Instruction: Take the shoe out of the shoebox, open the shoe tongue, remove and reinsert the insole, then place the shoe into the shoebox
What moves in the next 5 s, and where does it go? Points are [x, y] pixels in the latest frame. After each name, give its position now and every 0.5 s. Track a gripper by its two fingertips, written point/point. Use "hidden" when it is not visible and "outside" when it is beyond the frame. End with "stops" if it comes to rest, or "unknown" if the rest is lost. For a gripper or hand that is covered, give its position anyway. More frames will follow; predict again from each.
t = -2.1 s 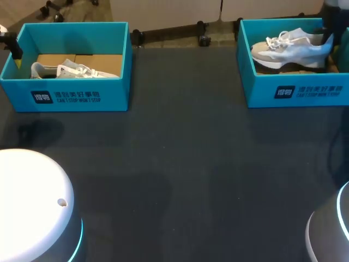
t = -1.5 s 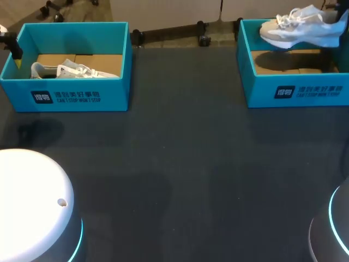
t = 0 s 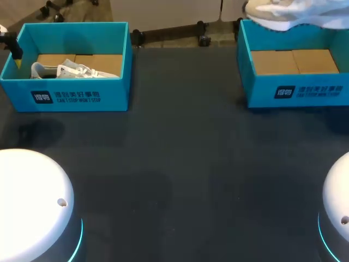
white and beige sneaker: [305, 7] [294, 24] [282, 41] [271, 59] [254, 77] [238, 95] [210, 125] [199, 136] [190, 151] [183, 162] [181, 171]
robot's right gripper: outside outside outside [328, 66]/[334, 66] [294, 98]/[301, 98] [294, 99]/[301, 98] [267, 127]/[273, 127] [255, 135]/[260, 135] [247, 146]/[253, 145] [234, 161]/[239, 161] [231, 171]/[236, 171]

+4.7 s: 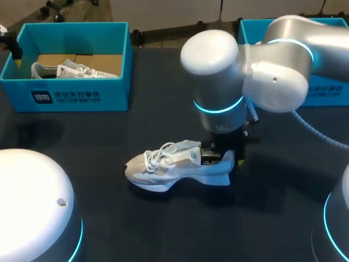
white and beige sneaker: [180, 166] [181, 174] [181, 180] stops
robot's right gripper: [232, 164]/[237, 164] [233, 174]/[239, 174] [233, 181]/[238, 180] [229, 183]/[237, 183] [212, 178]/[242, 177] [217, 170]/[248, 164] [222, 170]/[247, 158] [229, 168]/[251, 158] [255, 164]/[263, 151] [270, 169]/[261, 153] [269, 182]/[261, 158]

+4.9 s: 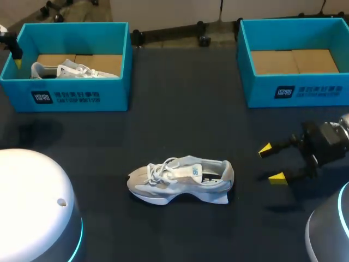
robot's right gripper: [269, 181]/[261, 157] [267, 184]/[262, 160] [256, 191]/[254, 166] [246, 189]/[245, 164] [238, 192]/[236, 166] [230, 195]/[227, 168] [223, 195]/[221, 169] [219, 195]/[218, 169] [216, 195]/[215, 169] [213, 197]/[212, 171] [212, 196]/[210, 174]

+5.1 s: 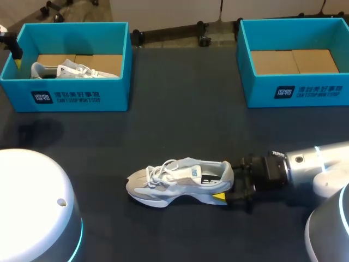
robot's left gripper: [17, 65]/outside [24, 69]/outside [55, 82]/[24, 96] [53, 87]/[29, 107] [64, 108]/[53, 132] [65, 113]/[69, 132] [84, 119]/[104, 130] [82, 122]/[109, 126] [112, 136]/[145, 136] [141, 147]/[174, 148] [164, 153]/[196, 156]

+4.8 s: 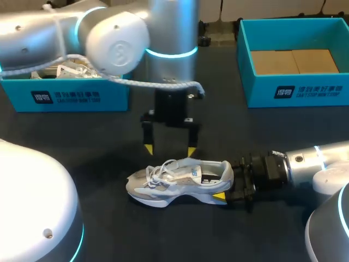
robot's left gripper: [154, 152]/[187, 154] [172, 160]/[204, 163] [177, 165]/[207, 170] [177, 168]/[205, 174] [169, 171]/[196, 178] [165, 172]/[192, 180] [162, 170]/[185, 176] [171, 167]/[180, 169] [162, 160]/[163, 160] [127, 165]/[129, 165] [117, 177]/[126, 177]

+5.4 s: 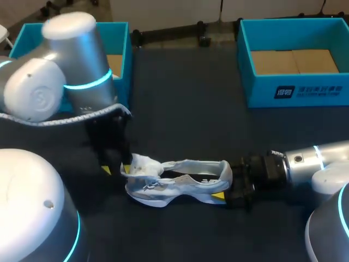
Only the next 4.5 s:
robot's left gripper: [113, 171]/[127, 171] [117, 154]/[127, 156] [130, 148]/[130, 148] [139, 143]/[139, 144] [159, 150]/[159, 150] [169, 149]/[169, 149] [189, 154]/[189, 154] [195, 160]/[195, 160] [203, 169]/[203, 170] [199, 175]/[199, 175]

